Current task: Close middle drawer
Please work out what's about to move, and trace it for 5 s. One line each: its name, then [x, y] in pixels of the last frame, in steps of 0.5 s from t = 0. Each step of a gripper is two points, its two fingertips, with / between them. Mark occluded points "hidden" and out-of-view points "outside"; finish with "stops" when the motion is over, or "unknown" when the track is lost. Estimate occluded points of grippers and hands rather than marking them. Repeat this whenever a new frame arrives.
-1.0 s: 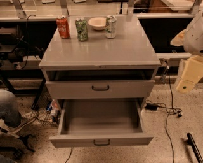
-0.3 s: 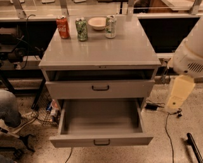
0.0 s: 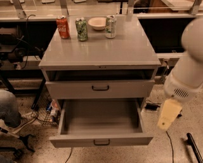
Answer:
gray drawer with black handle: [101, 122] [101, 122] [101, 122] [101, 122] [101, 122] [101, 122] [101, 122] [101, 122] [101, 122] [101, 120] [101, 115]
robot gripper: [161, 130]/[165, 96] [152, 149]/[158, 124] outside outside outside outside [133, 162]/[135, 162] [132, 160]/[133, 158] [129, 152]/[128, 149] [124, 145]/[123, 142] [120, 138]/[119, 135]

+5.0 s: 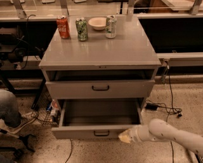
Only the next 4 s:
gray drawer with black handle: [101, 115] [101, 111] [101, 110] [101, 110] [101, 107] [101, 104] [101, 102] [101, 101] [101, 100]
robot gripper: [120, 138]/[119, 135] [118, 136]/[118, 133] [119, 133]/[118, 130] [121, 130]/[120, 128] [122, 127]/[121, 124] [121, 122]/[120, 119] [123, 118]/[123, 115] [127, 115]/[126, 112] [130, 111]/[130, 109]

